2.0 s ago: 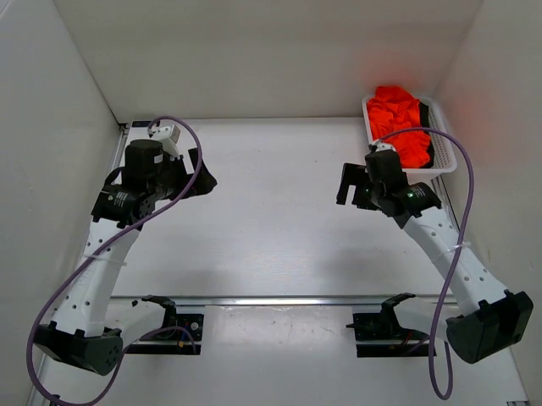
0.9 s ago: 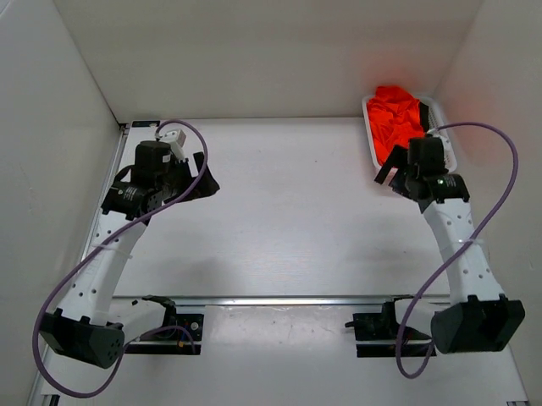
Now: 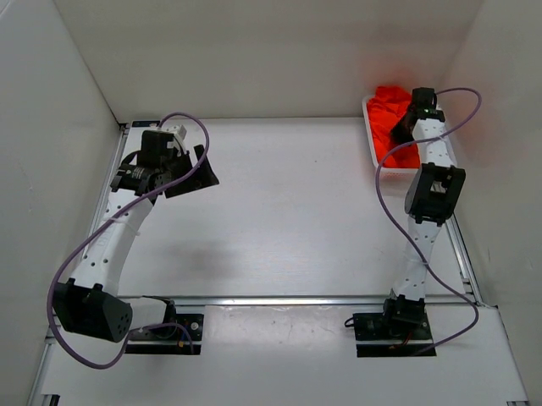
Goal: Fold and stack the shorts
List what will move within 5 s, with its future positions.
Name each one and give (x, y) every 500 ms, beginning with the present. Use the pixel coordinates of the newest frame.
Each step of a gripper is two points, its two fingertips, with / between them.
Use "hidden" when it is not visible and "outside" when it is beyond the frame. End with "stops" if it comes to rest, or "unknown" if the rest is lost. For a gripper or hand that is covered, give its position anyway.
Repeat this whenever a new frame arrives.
orange shorts: (398, 127) (398, 112) (263, 185) (239, 223) (231, 238) (233, 237) (238, 233) (244, 231) (248, 212) (243, 133) (282, 213)
robot's left gripper: (191, 188)/(217, 181) (195, 189)/(220, 179) (173, 164)/(200, 154) (191, 203)/(195, 201) (166, 243)/(186, 225) (182, 241)/(182, 241) (172, 223)/(176, 221) (171, 247)/(187, 235) (171, 189)/(172, 189) (149, 111)/(150, 110) (175, 240)/(193, 222)
robot's right gripper: (393, 141)/(393, 141) (385, 77)/(385, 77) (307, 122)/(321, 122) (322, 200)/(329, 202) (242, 236)/(266, 225) (264, 227)/(264, 227) (287, 190)/(287, 190) (301, 206)/(301, 206) (319, 178)/(319, 178) (339, 101)/(339, 101) (355, 214)/(379, 220)

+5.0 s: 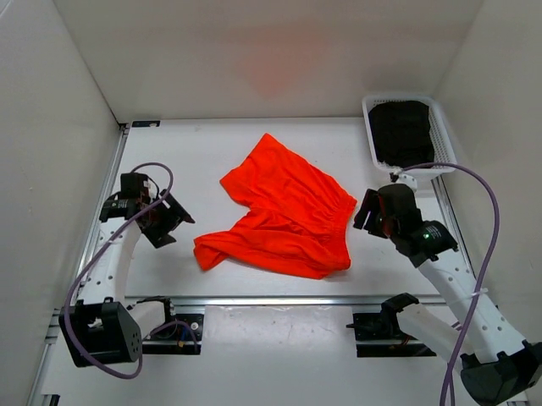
orange shorts: (284, 216) (284, 216) (284, 216) (286, 215) (291, 213) (295, 212) (295, 212) (295, 212) (296, 211) (300, 195) (283, 181)
robot's left gripper: (176, 238)/(192, 221) (177, 253)/(195, 234) (191, 251)/(204, 241) (201, 238)/(201, 238) (179, 129)/(179, 129) (186, 245)/(203, 232) (196, 264)/(218, 247) (209, 268)/(228, 256) (221, 254)/(225, 252) (216, 213)/(216, 213) (193, 178)/(193, 178)
robot's right gripper: (357, 217)/(378, 223) (340, 250)/(355, 267) (335, 252)/(344, 265) (344, 254)/(344, 254) (369, 139)/(369, 139) (355, 231)/(375, 246) (351, 249)/(365, 269) (353, 259)/(364, 277) (360, 260)/(361, 262) (367, 230)/(367, 230) (366, 199)/(366, 199)

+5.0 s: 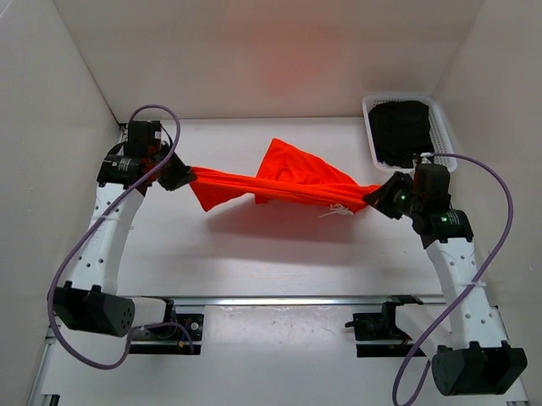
orange shorts: (283, 179) (290, 222) (288, 225) (288, 225) (284, 224) (260, 227) (255, 228) (255, 228) (255, 222) (253, 206) (252, 207)
robot's left gripper: (193, 176)/(193, 176) (172, 241)/(193, 221) (213, 179)/(234, 171) (239, 191)/(260, 188) (242, 191)/(242, 191) (170, 172)/(196, 163) (179, 173)/(198, 165) (210, 179)/(230, 176) (207, 168)/(207, 168) (187, 126)/(211, 116) (172, 171)/(189, 165)
robot's right gripper: (366, 198)/(366, 198) (352, 242)/(374, 255) (362, 227)/(378, 240) (361, 201)/(381, 213) (354, 200)/(354, 200) (331, 177)/(331, 177) (331, 185)/(331, 185) (331, 187)/(331, 187) (331, 179)/(331, 179) (322, 150)/(347, 155) (326, 176)/(340, 178)

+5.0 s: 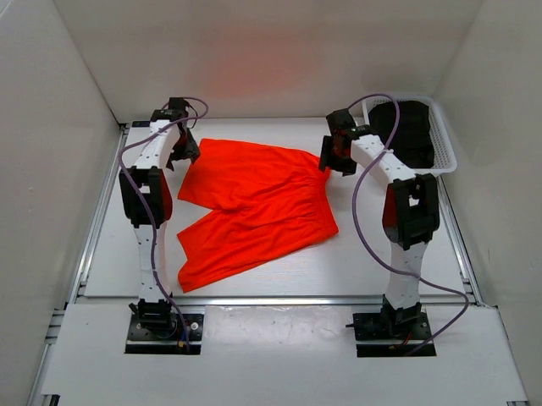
robot's left gripper: (174, 170)/(192, 163) (172, 196)/(183, 191) (176, 184)/(178, 183) (164, 218)/(184, 206) (187, 232)/(187, 232) (176, 196)/(176, 196) (160, 228)/(181, 213) (175, 268)/(192, 251) (188, 271)/(192, 267) (185, 257)/(185, 257) (183, 252)/(183, 252)
robot's right gripper: (325, 171)/(342, 174) (334, 215)/(355, 224) (329, 220)/(345, 235) (323, 223)/(337, 237) (323, 229)/(336, 243) (325, 237)/(325, 237) (320, 224)/(335, 241) (323, 225)/(339, 240) (325, 226)/(336, 239) (328, 235)/(328, 235) (343, 253)/(343, 253)

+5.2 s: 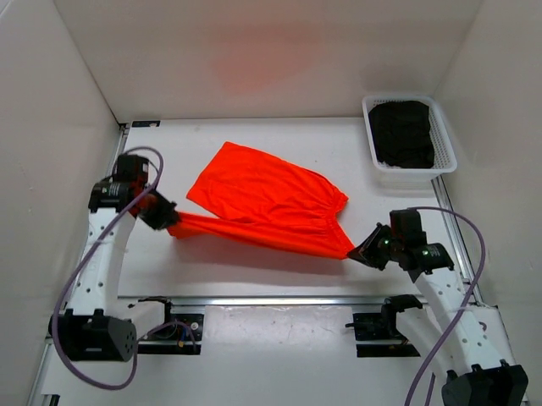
orange shorts: (266, 204) (262, 188) (271, 180) stops
robot's left gripper: (178, 220)/(178, 220) (195, 142)/(195, 142) (196, 152)/(215, 139) (189, 160)/(210, 150) (192, 175)/(208, 168) (200, 171)/(200, 171) (188, 167)/(206, 159) (201, 177)/(203, 177) (195, 170)/(197, 169) (191, 174)/(201, 171) (195, 177)/(195, 177)
robot's right gripper: (350, 254)/(350, 254) (350, 196)/(350, 196) (344, 158)/(365, 175) (342, 197)/(362, 211) (329, 198)/(347, 213) (328, 208)/(329, 209) stops

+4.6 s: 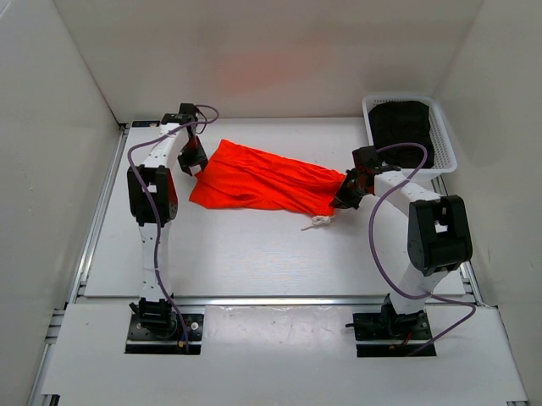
orange shorts: (267, 181) (267, 181) (267, 181) (267, 182) (266, 185) (268, 191) (270, 192) (268, 184) (267, 204) (269, 217) (269, 217)
robot's left gripper: (191, 175)/(201, 171) (195, 176)/(195, 176) (189, 177)/(204, 171) (199, 177)/(199, 177) (194, 176)/(194, 176) (187, 213)/(202, 206) (192, 225)/(212, 215) (199, 203)/(199, 203) (185, 229)/(200, 220) (204, 194)/(205, 193) (207, 208)/(222, 204)
robot's right gripper: (331, 205)/(331, 205) (331, 206)/(331, 206) (332, 207)/(332, 207) (332, 207)/(332, 207) (332, 207)/(332, 207) (334, 208)/(337, 210) (327, 210)/(344, 222) (328, 204)/(328, 204) (337, 228)/(346, 233) (348, 206)/(364, 212) (336, 203)/(358, 211)

